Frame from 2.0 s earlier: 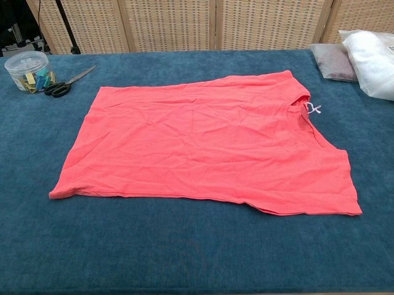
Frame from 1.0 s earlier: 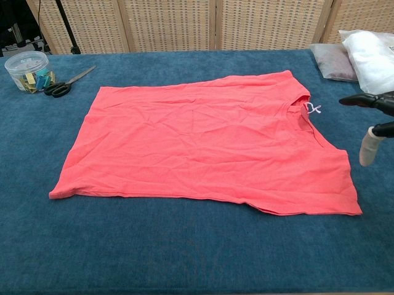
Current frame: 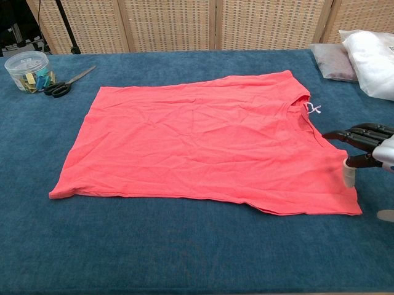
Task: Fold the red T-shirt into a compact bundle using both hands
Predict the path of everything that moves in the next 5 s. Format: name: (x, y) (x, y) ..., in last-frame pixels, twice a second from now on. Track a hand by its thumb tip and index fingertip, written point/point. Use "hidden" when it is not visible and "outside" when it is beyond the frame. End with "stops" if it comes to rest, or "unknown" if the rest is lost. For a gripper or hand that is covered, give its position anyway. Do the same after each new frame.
left robot hand: outside outside outside outside outside outside outside (38, 194)/(59, 161) (58, 199)/(73, 172) (63, 190)/(70, 179) (60, 186)/(66, 182)
right robot hand: (378, 214)/(349, 186) (369, 218)/(339, 191) (360, 215)/(332, 192) (344, 192)/(328, 190) (348, 197)/(339, 197) (347, 194)/(337, 193) stops

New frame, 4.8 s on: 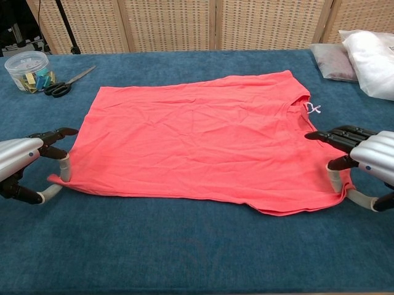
red T-shirt: (208, 146) (207, 147) (208, 172) (208, 197) (203, 177) (201, 154) (200, 142) (199, 136) stops
left robot hand: (60, 185)/(66, 181) (60, 187)/(65, 183) (31, 204)/(38, 199) (5, 221)/(12, 216) (7, 173)/(14, 168) (20, 126)/(26, 121) (42, 114)/(47, 109) (55, 111)/(59, 107) (64, 111)/(69, 103) (71, 111)/(77, 94) (65, 98)/(68, 71)
right robot hand: (347, 192)/(339, 191) (344, 194)/(336, 192) (372, 237)/(362, 237) (393, 278)/(388, 278) (387, 194)/(375, 194) (354, 115)/(344, 113) (323, 85)/(316, 82) (302, 76)/(297, 73) (290, 74)/(285, 72) (289, 81)/(283, 78) (290, 84)/(283, 68)

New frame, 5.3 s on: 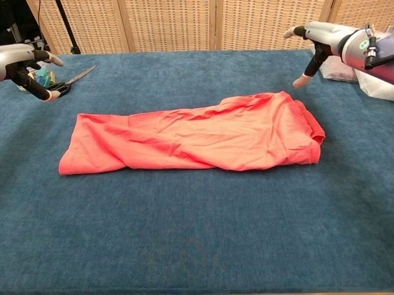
red T-shirt: (199, 135) (199, 135) (199, 135) (199, 135) (199, 135) (199, 135) (199, 135) (199, 136) (186, 139) (130, 146) (87, 151)
left robot hand: (59, 93)/(62, 65) (41, 88)/(53, 54) (32, 117)/(55, 80) (41, 160)/(68, 128) (56, 175)/(78, 155) (63, 177)/(81, 160) (64, 175)/(79, 163) (64, 168)/(73, 166) (36, 154)/(47, 153) outside outside
right robot hand: (294, 85)/(284, 37) (324, 71)/(312, 9) outside outside outside outside outside outside outside outside outside

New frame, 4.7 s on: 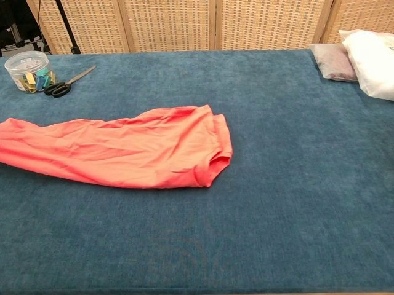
red T-shirt: (102, 149) (78, 152) (62, 152) (87, 141) (99, 152) (103, 157) stops
left robot hand: outside outside outside (83, 55)/(95, 61) (127, 118)/(137, 126) (145, 164)/(154, 170) (137, 143)/(155, 124) (129, 117)/(155, 79) (137, 130)/(156, 111) (140, 140)/(155, 124) (140, 141)/(148, 128)

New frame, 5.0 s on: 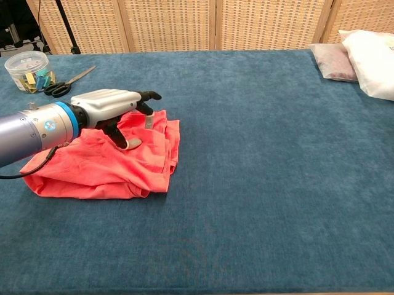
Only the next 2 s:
left robot hand: (140, 141)/(148, 128) (139, 134)/(144, 125) (138, 116)/(144, 110) (146, 117)/(152, 111) (146, 123)/(172, 84)

